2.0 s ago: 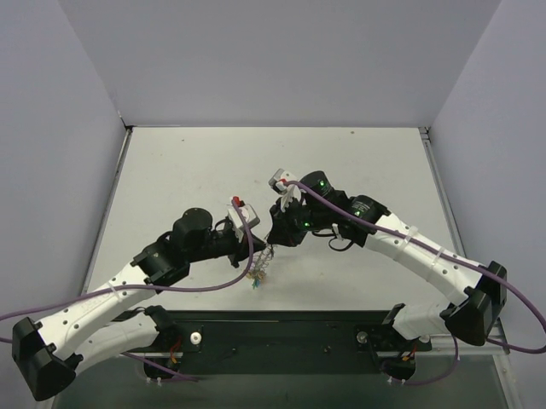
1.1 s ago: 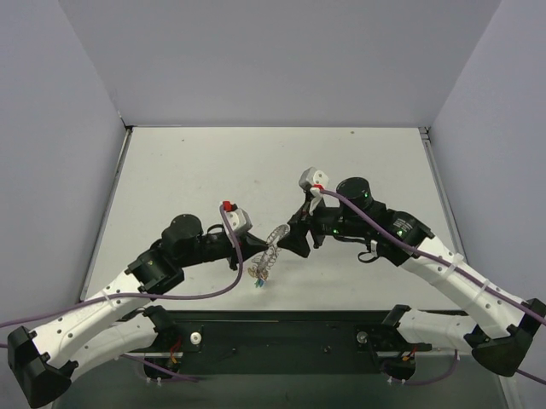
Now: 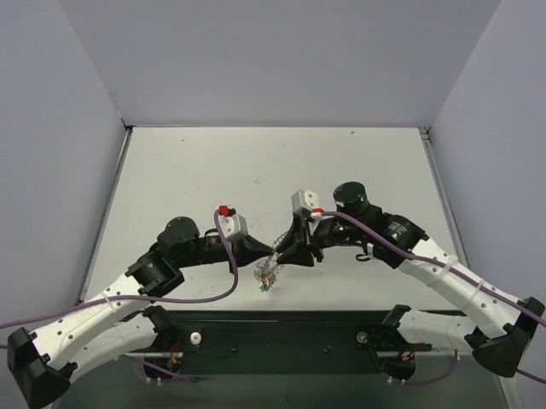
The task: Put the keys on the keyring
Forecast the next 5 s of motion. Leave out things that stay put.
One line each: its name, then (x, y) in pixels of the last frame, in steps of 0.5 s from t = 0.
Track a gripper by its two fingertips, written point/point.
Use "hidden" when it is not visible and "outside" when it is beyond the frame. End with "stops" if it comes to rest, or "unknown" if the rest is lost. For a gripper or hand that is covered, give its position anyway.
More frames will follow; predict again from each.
metal keyring disc with tagged keys: (273, 254) (273, 255) (273, 256) (274, 257) (274, 260) (276, 261) (280, 260) stops
robot's left gripper: (273, 250)/(273, 250) (273, 250)/(273, 250) (273, 251)/(273, 251) (273, 251)/(273, 251) (272, 248)/(273, 252) (269, 233)/(271, 244) (272, 245)/(274, 254) (276, 250)/(276, 257) (280, 249)/(280, 254) (282, 248)/(282, 254) (283, 252)/(284, 256)

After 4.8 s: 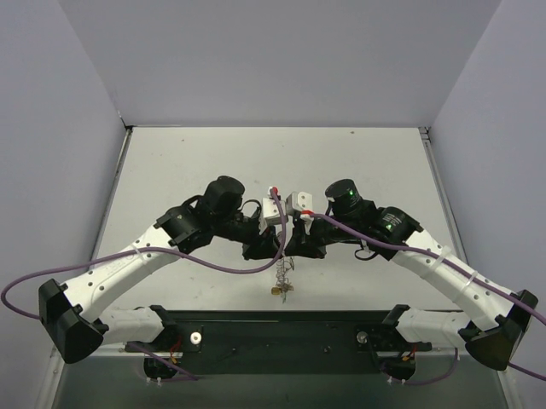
metal keyring disc with tagged keys: (282, 260) (284, 258) (283, 253) (285, 248) (284, 246) stops
robot's left gripper: (282, 251)/(283, 256) (284, 254)/(284, 254) (282, 254)/(282, 254) (284, 244)/(284, 244) (285, 241)/(285, 241) (283, 241)/(283, 241) (280, 242)/(280, 242) (281, 241)/(281, 241) stops
robot's right gripper: (284, 253)/(284, 250) (285, 253)/(285, 250) (286, 253)/(289, 229) (292, 242)/(297, 220) (290, 240)/(293, 227) (289, 240)/(290, 238) (288, 242)/(288, 240) (285, 244)/(285, 241) (292, 254)/(296, 235) (293, 247)/(296, 229) (288, 239)/(289, 226)

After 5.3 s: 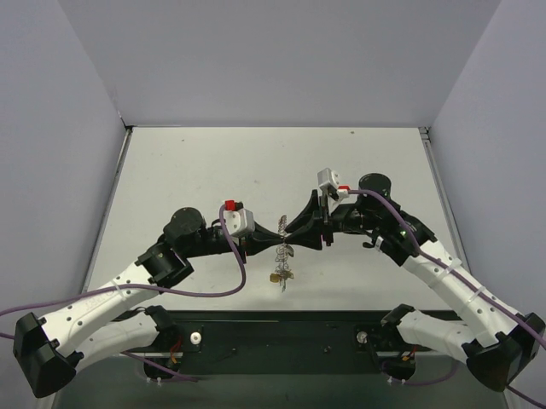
metal keyring disc with tagged keys: (282, 244) (282, 244) (283, 245) (286, 244) (289, 243) (287, 250) (286, 258) (290, 256) (291, 254) (287, 252) (285, 245)
robot's left gripper: (284, 238)/(284, 238) (284, 239)/(284, 239) (284, 240)/(284, 240) (276, 226)/(280, 242) (280, 231)/(282, 247) (281, 243)/(282, 257) (289, 245)/(290, 252) (291, 248)/(291, 252) (293, 249)/(293, 249) (286, 242)/(286, 242) (286, 235)/(286, 235)
robot's right gripper: (284, 240)/(285, 230) (284, 242)/(284, 236) (284, 240)/(284, 238) (287, 244)/(287, 241) (290, 239)/(290, 236) (290, 252)/(290, 249) (290, 253)/(290, 250) (292, 252)/(292, 249) (293, 251)/(293, 247) (299, 240)/(305, 217) (292, 238)/(297, 222)

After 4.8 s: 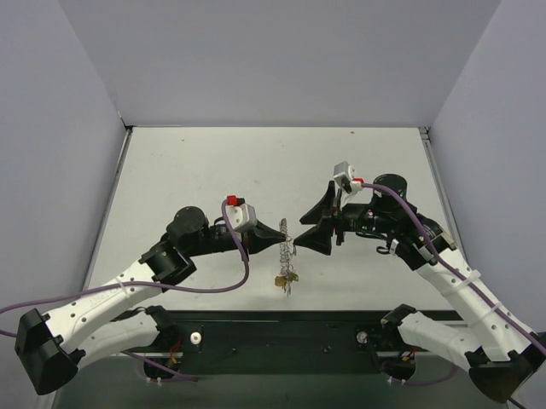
robot's right gripper: (295, 239)/(300, 220) (292, 238)/(295, 229) (293, 237)/(294, 235) (291, 238)/(292, 237) (299, 238)/(301, 232) (304, 251)/(306, 228) (293, 248)/(298, 229) (293, 237)/(293, 235) (299, 256)/(304, 230) (294, 254)/(298, 231) (290, 243)/(291, 238)

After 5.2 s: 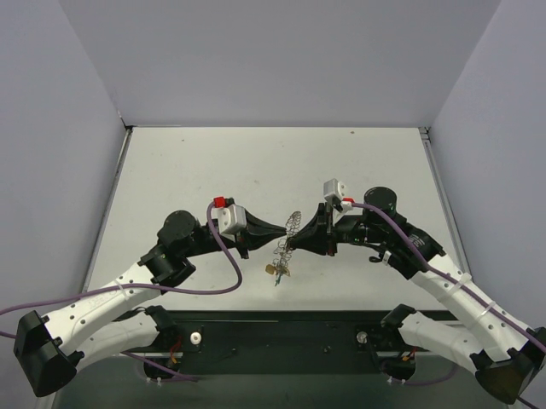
metal keyring disc with tagged keys: (288, 239) (284, 239) (287, 243) (288, 244) (286, 241) (292, 221) (291, 214) (288, 229) (301, 237) (301, 246) (300, 249)
robot's left gripper: (286, 230)/(286, 230) (289, 232)/(289, 232) (291, 233)/(291, 233) (287, 233)/(287, 233) (292, 224)/(292, 224) (303, 188)/(303, 188) (295, 213)/(295, 213) (287, 228)/(287, 228) (293, 223)/(293, 223) (272, 232)/(282, 240) (269, 222)/(287, 237)
robot's right gripper: (290, 243)/(290, 240) (288, 246)/(288, 242) (287, 254)/(289, 238) (300, 258)/(305, 229) (301, 257)/(309, 228) (305, 257)/(316, 226) (304, 260)/(315, 231) (302, 262)/(313, 234) (303, 262)/(314, 232) (301, 263)/(312, 235) (299, 264)/(311, 234)

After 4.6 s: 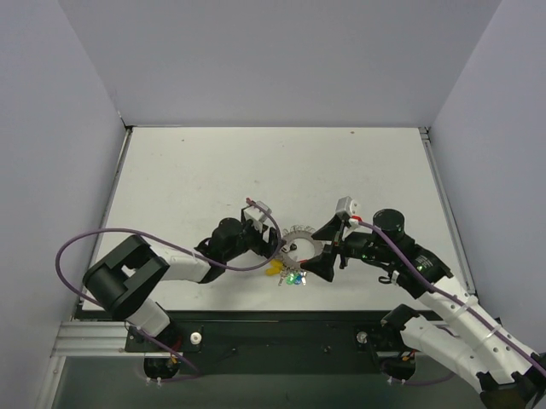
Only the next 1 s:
robot's left gripper: (268, 227)/(285, 240) (266, 219)/(285, 233) (241, 209)/(266, 219)
robot's right gripper: (301, 264)/(312, 236) (297, 263)/(309, 234) (316, 219)/(344, 211)

